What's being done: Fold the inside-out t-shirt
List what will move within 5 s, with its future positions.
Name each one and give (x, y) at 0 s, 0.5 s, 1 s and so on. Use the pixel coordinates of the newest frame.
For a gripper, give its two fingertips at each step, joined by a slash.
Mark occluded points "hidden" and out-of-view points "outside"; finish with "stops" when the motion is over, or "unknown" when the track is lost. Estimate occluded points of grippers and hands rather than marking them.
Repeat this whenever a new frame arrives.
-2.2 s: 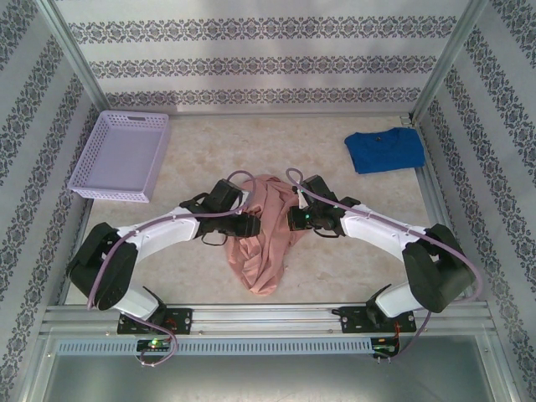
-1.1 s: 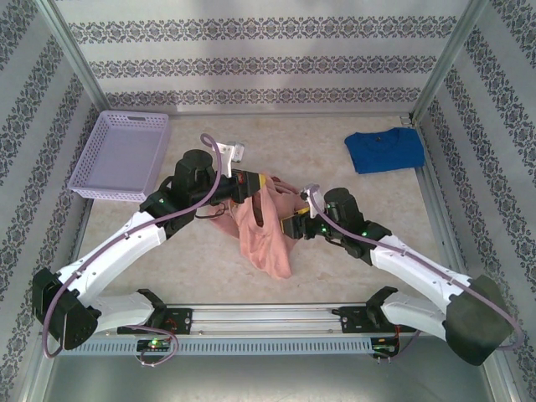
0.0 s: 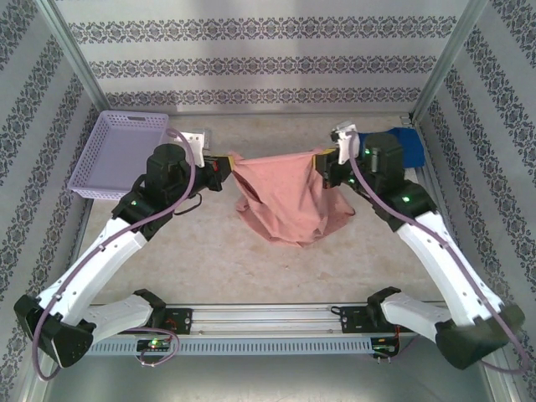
pink t-shirt: (291, 197) (284, 208) (277, 215) (274, 213) (283, 213) (302, 219) (303, 232) stops
robot's left gripper: (231, 159)/(231, 159) (198, 196)/(218, 193) (248, 252)/(265, 258) (260, 257)/(263, 258) (255, 213)/(256, 213) (259, 197)/(259, 197) (256, 211)/(256, 211) (244, 210)/(244, 210) (230, 206)/(245, 213) (259, 215)/(270, 226) (279, 203)/(279, 203)
robot's right gripper: (315, 156)/(316, 155) (269, 187)/(270, 187) (292, 197)/(306, 195) (295, 235)/(302, 234) (313, 186)/(313, 186) (310, 169)/(316, 168) (288, 221)/(299, 215) (290, 203)/(291, 203) (285, 206)/(285, 206) (286, 204)/(286, 204) (305, 195)/(310, 194)

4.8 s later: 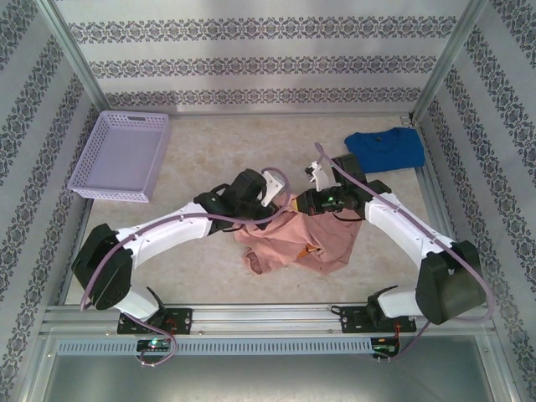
robot's left gripper: (275, 208)/(275, 209) (278, 199)/(278, 199) (276, 200)/(276, 200) (273, 200)/(273, 200) (263, 195)/(264, 195) (236, 201)/(252, 207) (261, 206)/(262, 207) (261, 213)/(261, 213) (255, 210)/(255, 210) (239, 201)/(250, 207) (258, 204)/(269, 208)
robot's right gripper: (295, 205)/(296, 205) (310, 190)/(322, 186) (280, 216)/(286, 209) (273, 216)/(274, 215) (271, 205)/(271, 205) (262, 189)/(263, 189) (271, 189)/(277, 187) (277, 207)/(288, 202) (269, 207)/(270, 206) (286, 199)/(286, 198) (284, 196)/(284, 196)

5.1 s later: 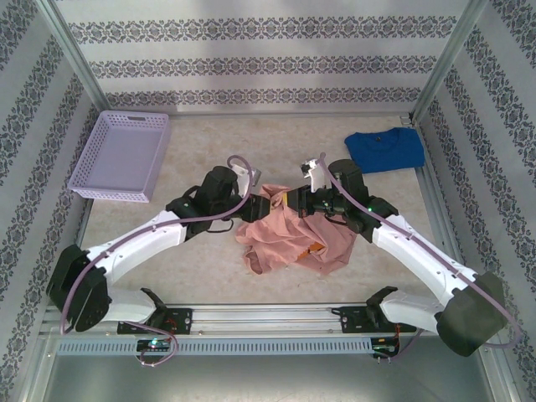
robot's left gripper: (263, 203)/(271, 205) (262, 201)/(262, 201) (268, 203)/(268, 203) (268, 203)/(268, 203) (268, 203)/(268, 203) (257, 198)/(257, 199) (244, 198)/(257, 207) (264, 201)/(271, 208) (263, 193)/(273, 202) (277, 191)/(278, 192) (275, 201)/(275, 201)
robot's right gripper: (284, 196)/(284, 196) (305, 186)/(306, 186) (311, 196)/(320, 195) (283, 206)/(293, 205) (280, 203)/(286, 203) (297, 187)/(297, 187) (290, 184)/(291, 184) (290, 183)/(291, 183) (291, 182)/(291, 182) (306, 181)/(307, 181) (310, 188)/(316, 187)

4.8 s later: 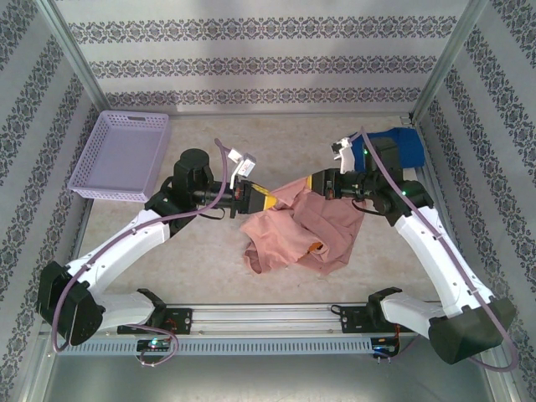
robot's left gripper: (276, 200)/(276, 200) (273, 199)/(274, 199) (273, 200)/(273, 200) (262, 187)/(262, 187) (238, 186)/(254, 194) (255, 191)/(269, 203) (264, 191)/(268, 194) (261, 188)/(261, 188) stops
robot's right gripper: (308, 181)/(310, 181) (301, 211)/(311, 206) (282, 207)/(289, 202) (293, 197)/(293, 197) (282, 191)/(283, 191) (282, 188)/(283, 188) (285, 187)/(286, 187) (299, 182)/(299, 182) (306, 187)/(309, 186) (304, 197)/(313, 193) (287, 201)/(297, 196)

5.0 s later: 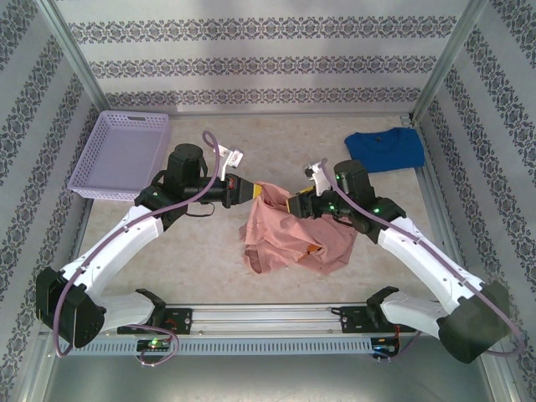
robot's left gripper: (260, 189)/(260, 189) (260, 189)/(260, 189) (249, 188)/(250, 188) (236, 210)/(246, 212) (235, 208)/(240, 209) (233, 206)/(233, 206) (253, 209)/(260, 208) (258, 206)/(271, 206) (253, 204)/(270, 210) (258, 199)/(270, 203) (253, 192)/(258, 194)
robot's right gripper: (287, 201)/(297, 196) (286, 198)/(293, 194) (291, 196)/(292, 196) (271, 194)/(272, 194) (272, 191)/(273, 190) (286, 190)/(287, 190) (299, 205)/(300, 204) (298, 203)/(299, 202) (296, 196)/(297, 196) stops

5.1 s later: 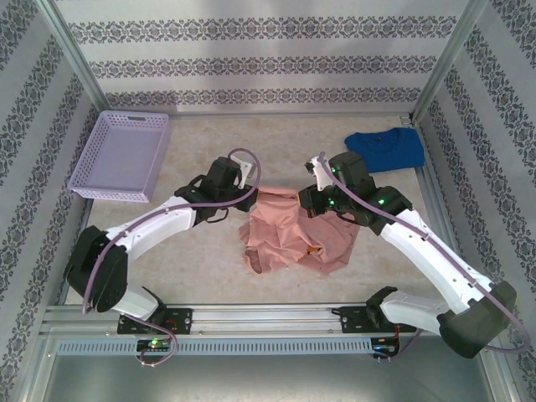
pink t-shirt: (302, 229) (302, 231) (304, 230) (302, 234) (302, 228) (296, 191) (283, 168) (286, 205) (286, 205) (282, 214) (278, 223)
robot's left gripper: (251, 192)/(255, 193) (240, 197)/(242, 198) (240, 258)/(240, 258) (229, 247)/(246, 250) (250, 215)/(263, 211) (254, 164)/(254, 164) (233, 234)/(248, 235) (254, 196)/(273, 199) (272, 196)/(272, 196) (242, 223)/(242, 223) (244, 252)/(244, 252)
robot's right gripper: (300, 196)/(300, 196) (295, 205)/(295, 205) (303, 259)/(304, 258) (300, 243)/(313, 239) (304, 198)/(320, 200) (307, 139)/(308, 139) (310, 222)/(326, 220) (298, 201)/(317, 200) (315, 198)/(316, 198) (329, 201)/(341, 202) (268, 229)/(283, 221)

